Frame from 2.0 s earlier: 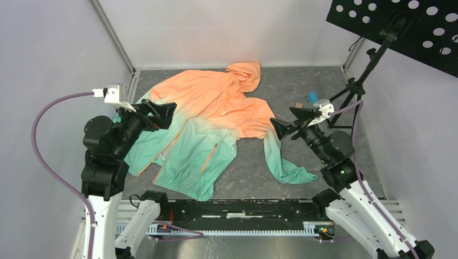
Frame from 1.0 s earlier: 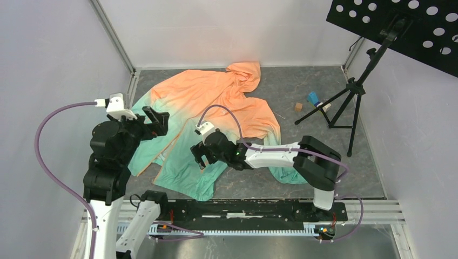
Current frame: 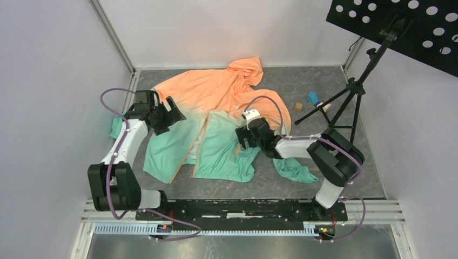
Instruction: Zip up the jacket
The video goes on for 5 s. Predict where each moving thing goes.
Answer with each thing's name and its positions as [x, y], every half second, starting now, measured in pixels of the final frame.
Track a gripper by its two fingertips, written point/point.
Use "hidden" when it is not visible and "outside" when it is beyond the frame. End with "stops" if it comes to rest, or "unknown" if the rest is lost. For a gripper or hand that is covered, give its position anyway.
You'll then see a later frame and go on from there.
robot's left gripper: [170, 128]/[185, 118] [187, 144]/[201, 141] [193, 149]/[202, 147] [196, 152]/[203, 152] [201, 153]/[201, 153] [196, 147]/[202, 147] [177, 137]/[189, 136] [178, 137]/[192, 136] [186, 148]/[199, 143] [199, 157]/[206, 148] [205, 152]/[206, 150]
robot's right gripper: [241, 141]/[257, 133] [232, 147]/[247, 135] [220, 167]/[230, 158] [213, 172]/[220, 168] [206, 171]/[214, 167] [199, 165]/[210, 162] [199, 167]/[209, 166] [202, 165]/[203, 165] [204, 162]/[204, 162] stops

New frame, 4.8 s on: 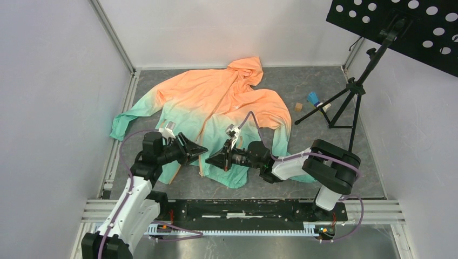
robot's left gripper: [203, 153]/[207, 149] [206, 152]/[206, 152] [206, 152]/[206, 152] [206, 152]/[206, 152] [206, 152]/[206, 152] [207, 152]/[207, 152] [207, 152]/[207, 152] [207, 151]/[207, 151] [207, 150]/[207, 150] [203, 149]/[207, 146] [187, 148]/[198, 141]
robot's right gripper: [206, 160]/[206, 160] [207, 165]/[209, 162] [208, 172]/[215, 166] [202, 167]/[207, 164] [201, 165]/[206, 163] [200, 163]/[201, 162] [200, 166]/[205, 163] [199, 166]/[203, 162] [199, 163]/[199, 162] [200, 166]/[200, 166] [206, 173]/[206, 173]

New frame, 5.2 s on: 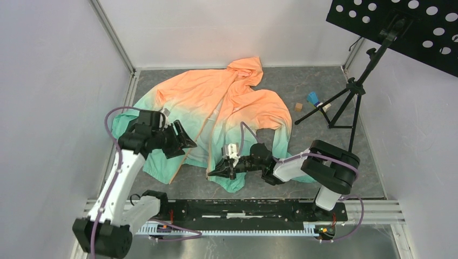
robot's left gripper: [185, 152]/[195, 145] [183, 147]/[195, 145] [179, 144]/[189, 146] [188, 137]/[188, 137] [192, 120]/[202, 120] [193, 156]/[202, 156] [194, 154]/[203, 155] [193, 155]/[203, 155] [196, 157]/[200, 157] [196, 156]/[196, 156] [201, 150]/[201, 150]
robot's right gripper: [208, 173]/[208, 173] [219, 168]/[219, 168] [220, 165]/[220, 165] [222, 165]/[222, 165] [222, 165]/[222, 165] [222, 166]/[222, 166] [222, 166]/[222, 166] [222, 166]/[222, 166] [222, 166]/[222, 166] [223, 166]/[223, 166] [220, 164]/[220, 164]

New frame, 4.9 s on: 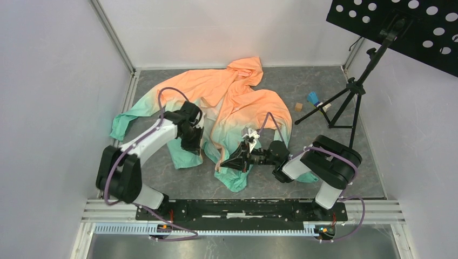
robot's left gripper: [199, 153]/[199, 153] [208, 151]/[208, 151] [215, 159]/[215, 159] [217, 160]/[217, 160] stops

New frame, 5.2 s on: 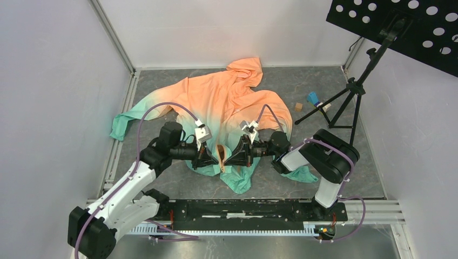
robot's right gripper: [224, 162]/[224, 162] [224, 159]/[224, 159] [227, 168]/[227, 168] [226, 172]/[226, 172] [226, 170]/[226, 170] stops

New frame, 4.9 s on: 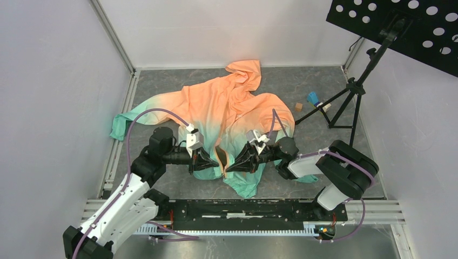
robot's left gripper: [219, 164]/[219, 164] [219, 164]/[219, 164] [219, 164]/[219, 164] [218, 160]/[218, 160] [219, 162]/[219, 162] [211, 147]/[217, 156] [199, 157]/[205, 152] [211, 161]/[213, 155] [213, 164]/[214, 159] [216, 167]/[218, 162] [219, 164]/[219, 164]
robot's right gripper: [225, 169]/[225, 169] [225, 167]/[225, 167] [224, 163]/[224, 163] [224, 158]/[224, 158] stops

